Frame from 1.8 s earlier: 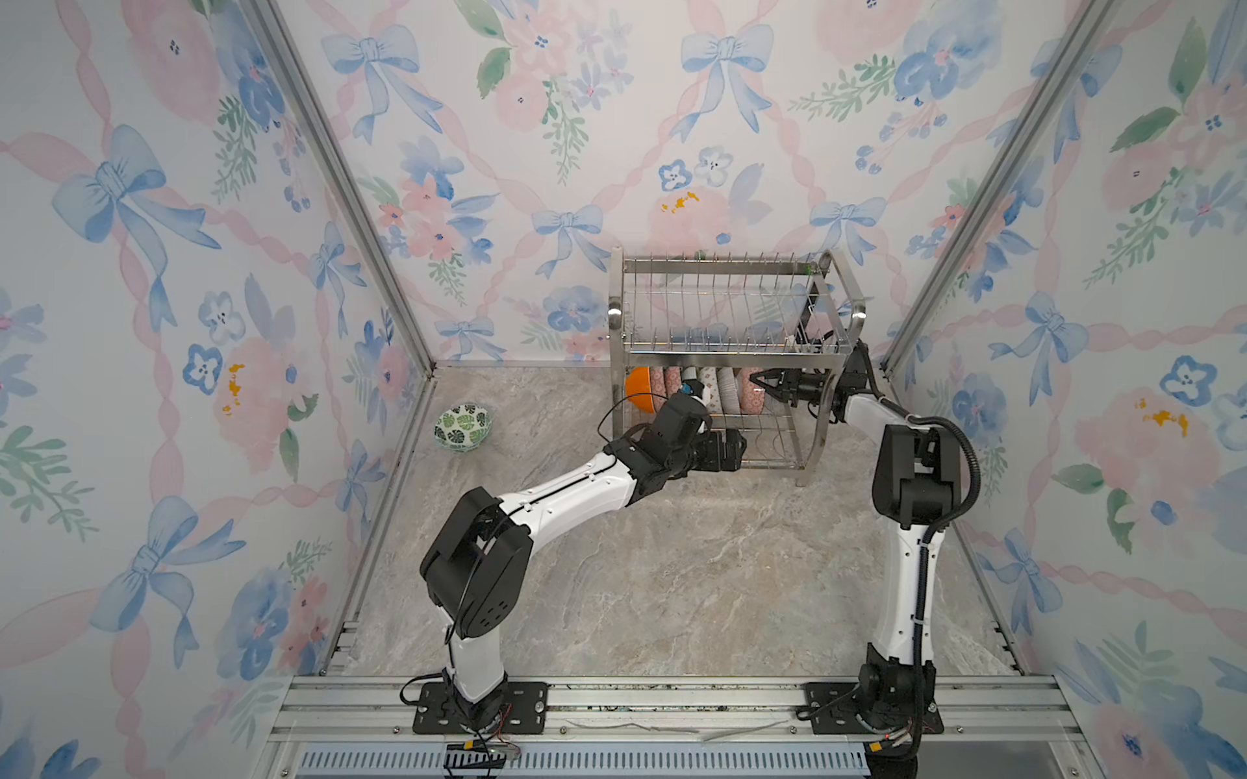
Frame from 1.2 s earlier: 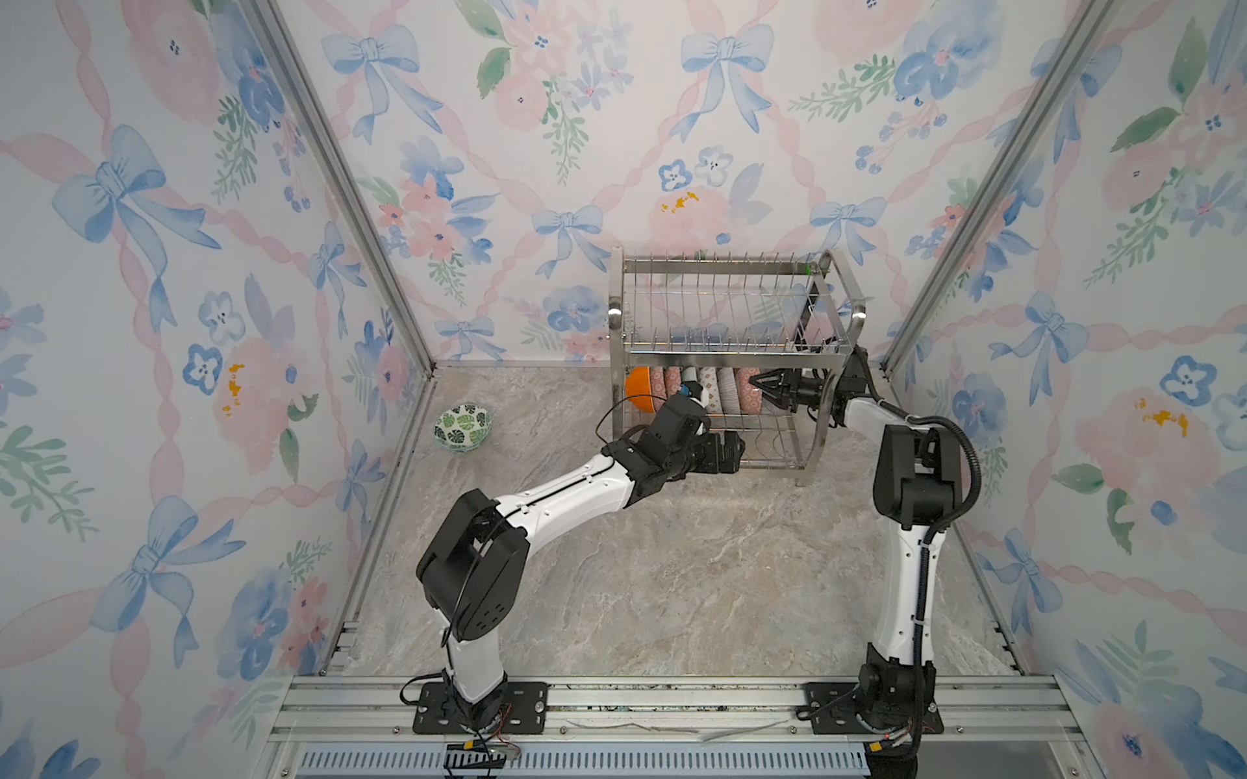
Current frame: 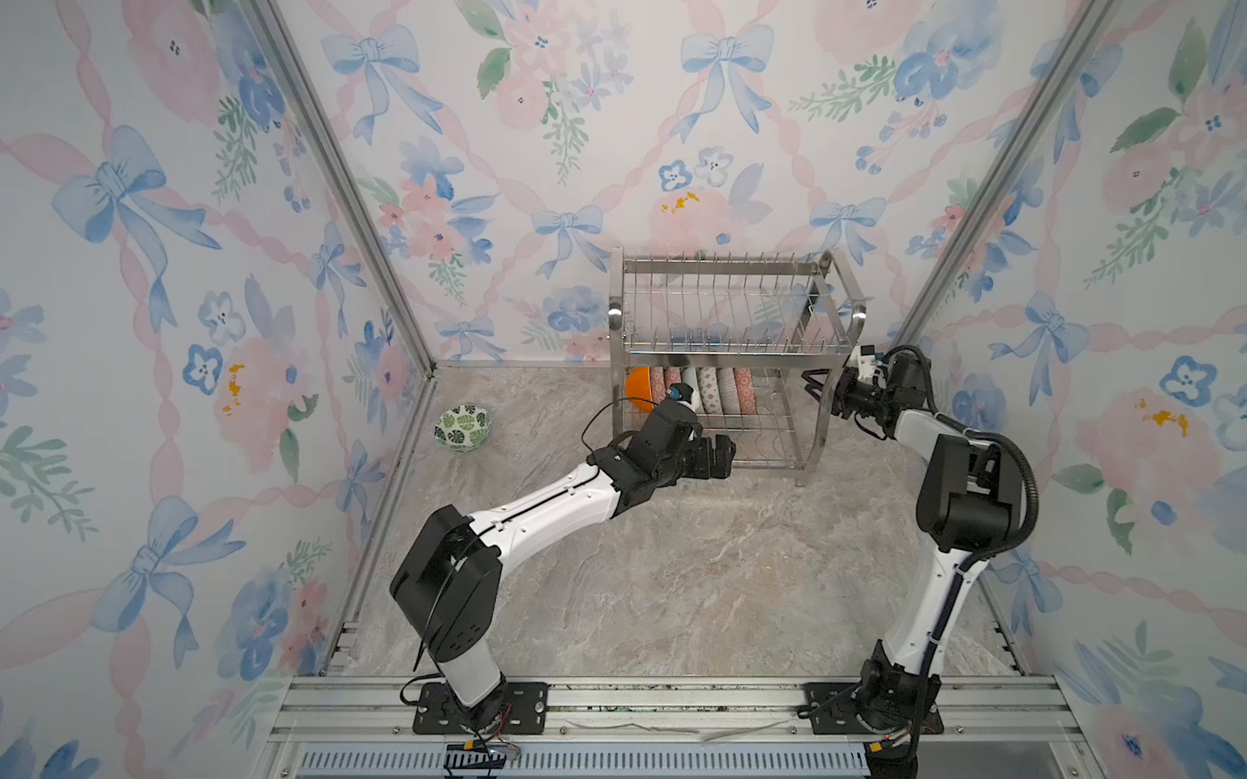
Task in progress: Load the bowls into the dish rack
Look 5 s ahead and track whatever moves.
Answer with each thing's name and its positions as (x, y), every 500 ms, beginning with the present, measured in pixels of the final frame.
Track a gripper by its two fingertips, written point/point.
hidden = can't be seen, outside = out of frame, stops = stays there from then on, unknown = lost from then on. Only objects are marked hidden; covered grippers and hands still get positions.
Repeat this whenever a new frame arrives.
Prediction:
green leaf-patterned bowl: (462, 427) (462, 427) (462, 427) (462, 427) (462, 427) (462, 427) (462, 427) (464, 427) (483, 433) (525, 457) (604, 496)
robot's left gripper: (688, 446)/(735, 449) (655, 447)/(705, 455) (571, 448)/(623, 447) (461, 463)/(505, 435) (431, 490)/(461, 452) (434, 494)/(459, 458) (445, 466)/(461, 440) (456, 452)/(462, 444) (462, 452)/(463, 451) (502, 474)/(503, 473) (570, 515)/(571, 514)
robot's right gripper: (803, 374)/(806, 386) (844, 387)/(864, 412) (864, 407)/(903, 432) (749, 446)/(798, 442) (634, 483)/(676, 457) (590, 482)/(629, 453) (589, 482)/(628, 453) (598, 482)/(636, 455) (605, 479)/(644, 452) (630, 481)/(672, 453) (669, 487)/(713, 462)

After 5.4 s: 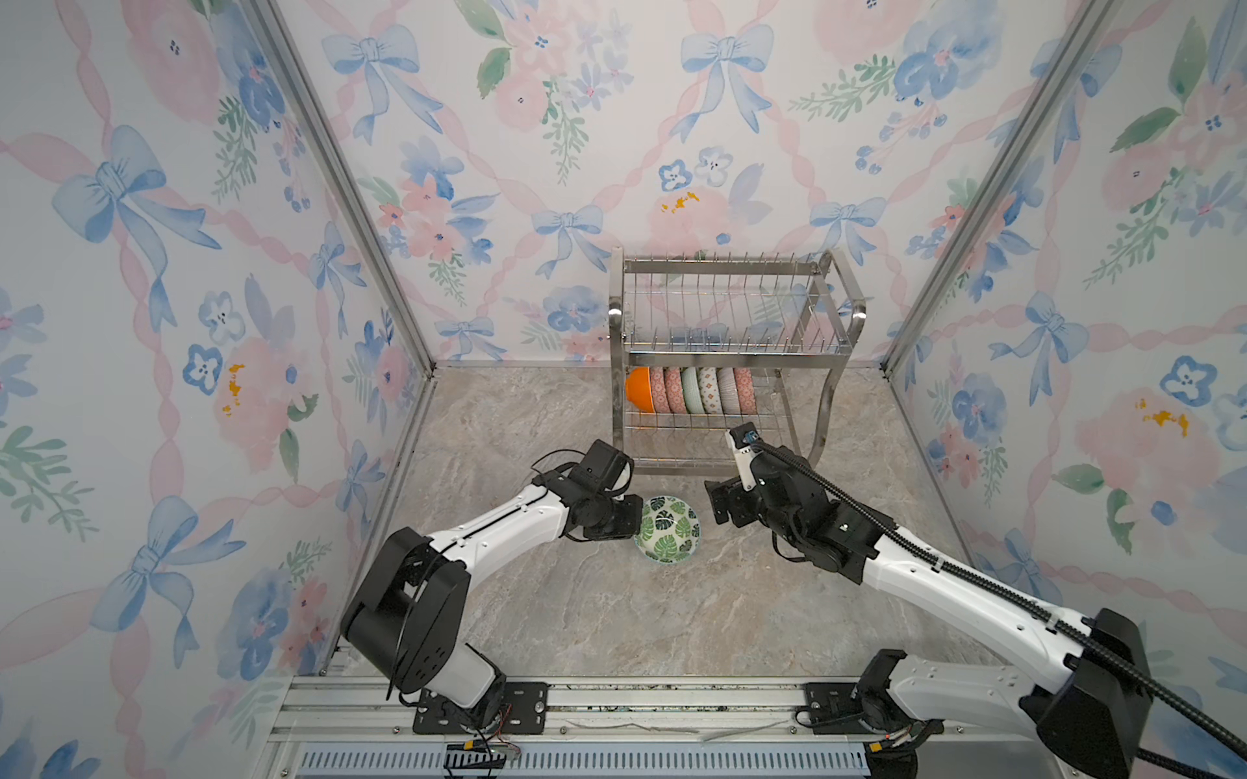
green leaf-patterned bowl: (666, 528) (700, 518) (712, 515) hidden hidden hidden hidden hidden (875, 499) (878, 446) (852, 418)
robot's left gripper: (637, 529)/(638, 529) (679, 519)/(681, 519) (675, 508)/(703, 507) (609, 482)/(652, 475) (585, 534)/(618, 515) (587, 529)/(615, 508) (598, 527)/(629, 509) (619, 518)/(653, 503) (655, 487)/(691, 473) (681, 460)/(720, 447) (694, 445)/(733, 432)
robot's right gripper: (707, 484)/(754, 464) (728, 491)/(776, 477) (731, 496)/(778, 484) (708, 511)/(753, 497) (665, 523)/(705, 509) (676, 526)/(697, 518) (689, 519)/(694, 517) (734, 504)/(737, 503) (834, 481)/(838, 483) (866, 423)/(869, 424) (839, 381)/(841, 383)

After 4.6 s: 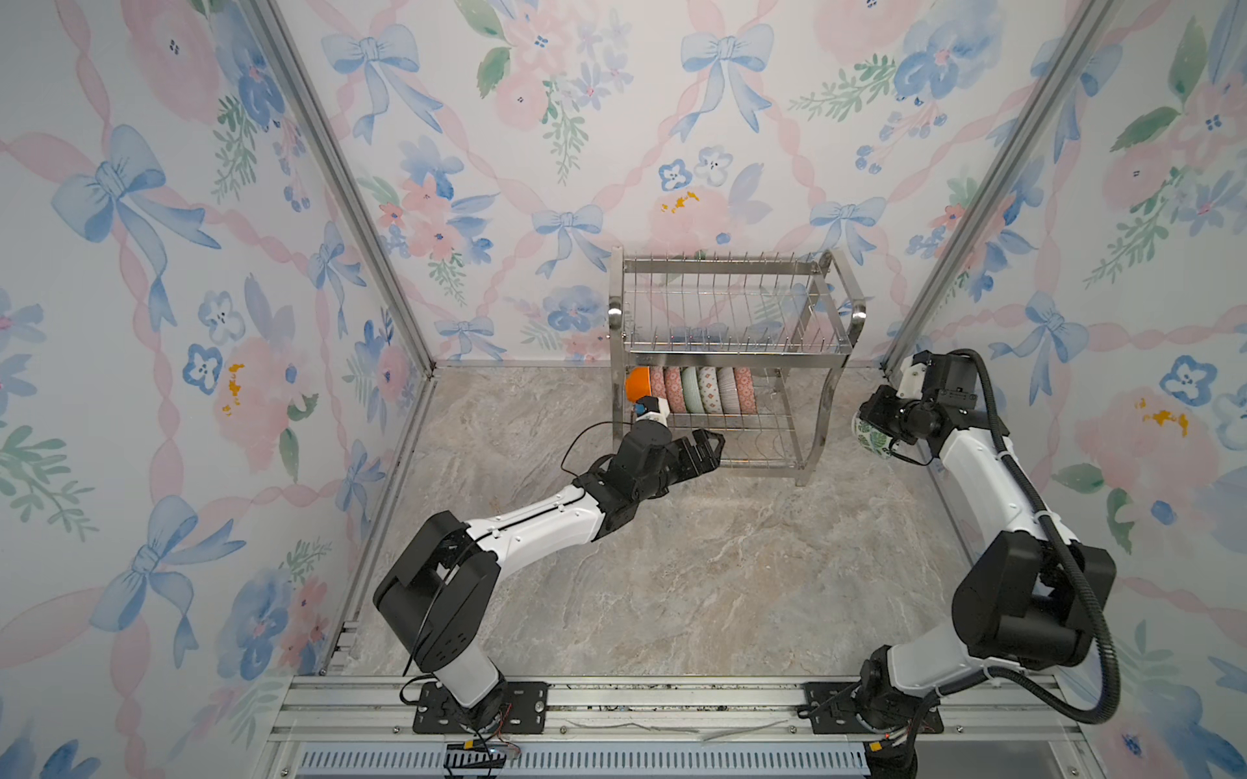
green leaf-patterned bowl: (879, 428) (842, 414) (806, 401) (771, 388) stops
robot's left gripper: (685, 454)/(724, 440) (698, 442)/(738, 429) (704, 437)/(745, 426) (701, 440)/(743, 430) (698, 441)/(741, 432) (696, 443)/(740, 435) (695, 444)/(739, 437) (693, 440)/(737, 433) (689, 441)/(734, 433) (687, 442)/(733, 435) (664, 443)/(713, 441)
robot's right gripper: (863, 408)/(866, 410) (831, 379)/(833, 380) (803, 363)/(804, 365) (776, 365)/(777, 367) (769, 369)/(770, 370) (763, 371)/(763, 372) (763, 373)/(763, 374) (763, 375)/(764, 377) (762, 380)/(765, 386) (778, 378)/(782, 388) (827, 379)/(835, 395)

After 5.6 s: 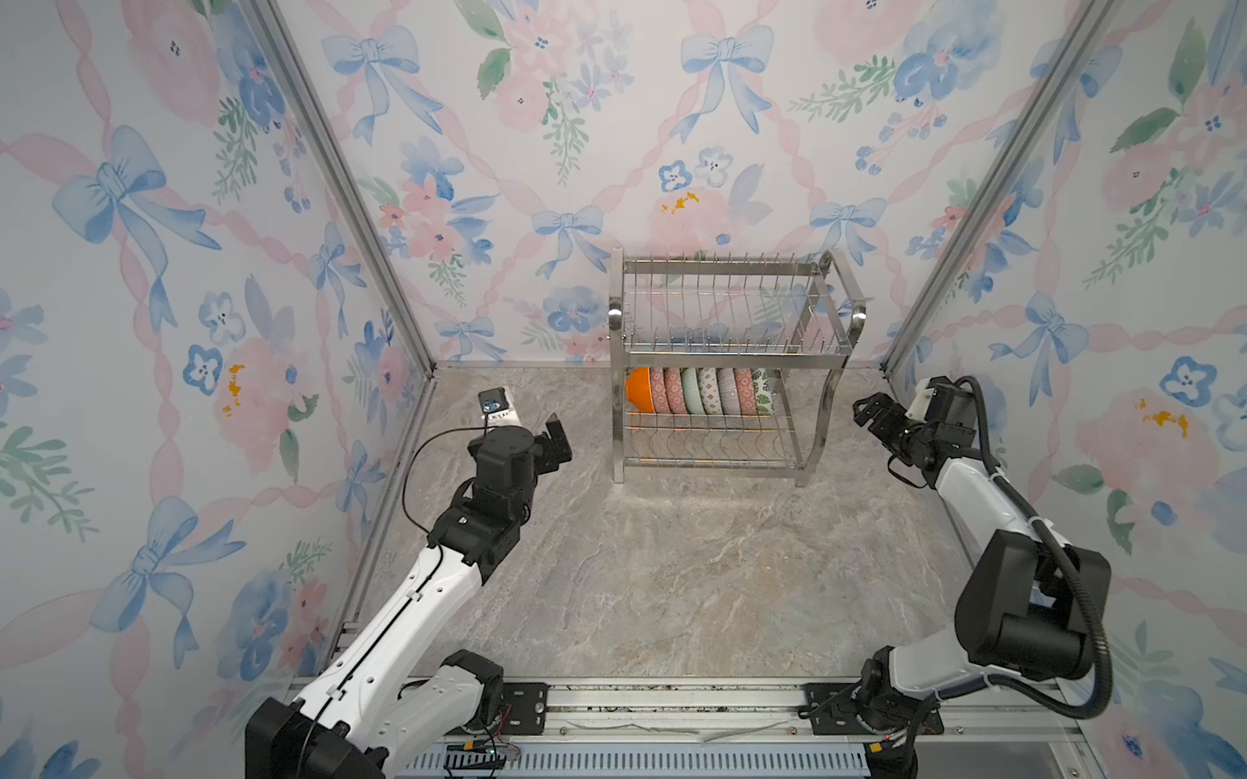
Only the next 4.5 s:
robot's left gripper: (503, 429)/(557, 417) (427, 484)/(475, 459) (428, 491)/(473, 469) (475, 469)/(522, 462) (478, 465)/(526, 460) (475, 482)/(524, 477) stops
robot's right gripper: (854, 404)/(886, 432) (835, 463)/(880, 481) (830, 477)/(878, 490) (834, 472)/(883, 485) (826, 473)/(874, 484) (805, 466)/(852, 469) stops

